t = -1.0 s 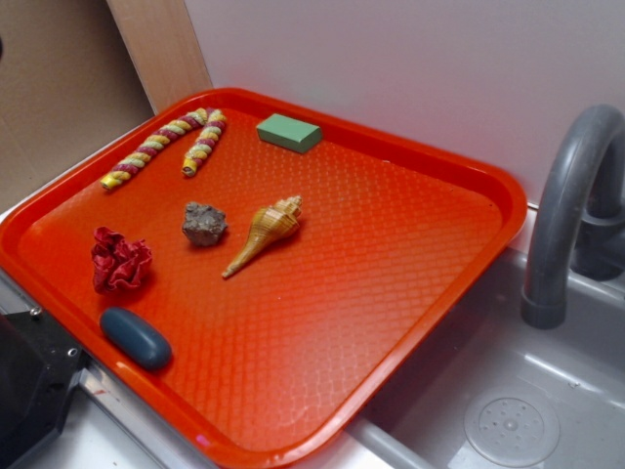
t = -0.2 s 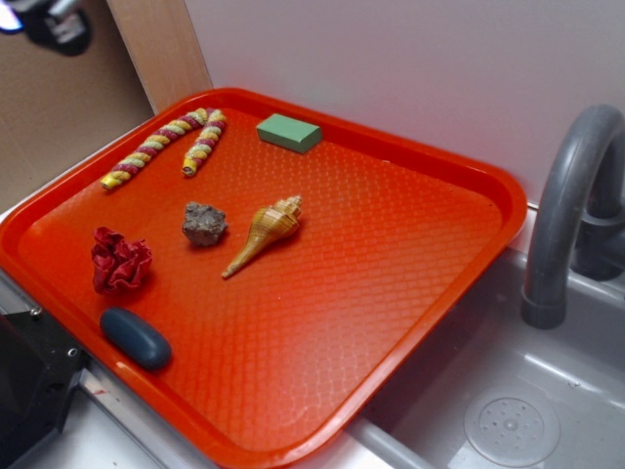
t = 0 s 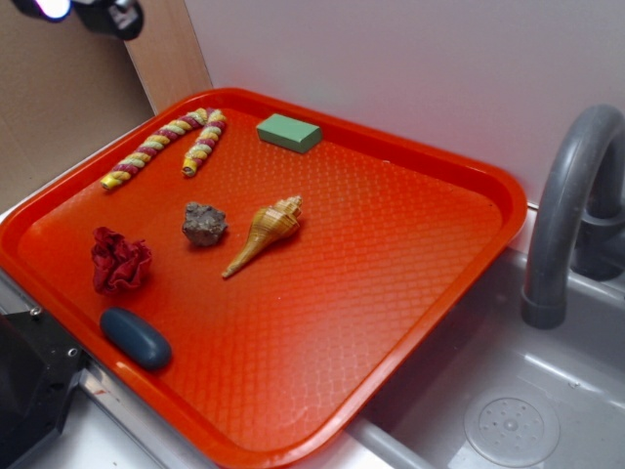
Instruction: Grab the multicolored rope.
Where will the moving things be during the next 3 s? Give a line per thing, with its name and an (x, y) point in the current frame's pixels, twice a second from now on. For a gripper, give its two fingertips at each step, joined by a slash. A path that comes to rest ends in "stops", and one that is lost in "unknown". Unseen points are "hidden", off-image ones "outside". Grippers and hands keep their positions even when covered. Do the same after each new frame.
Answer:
multicolored twisted rope: (172, 142) (172, 142) (172, 141) (173, 141) (179, 147) (160, 138) (171, 107)
robot's right gripper: (54, 18)/(111, 31) (118, 38)/(176, 50) (156, 94)/(207, 108) (179, 138)/(225, 150) (196, 153)/(220, 158) (166, 129)/(186, 139) (144, 65)/(163, 77)

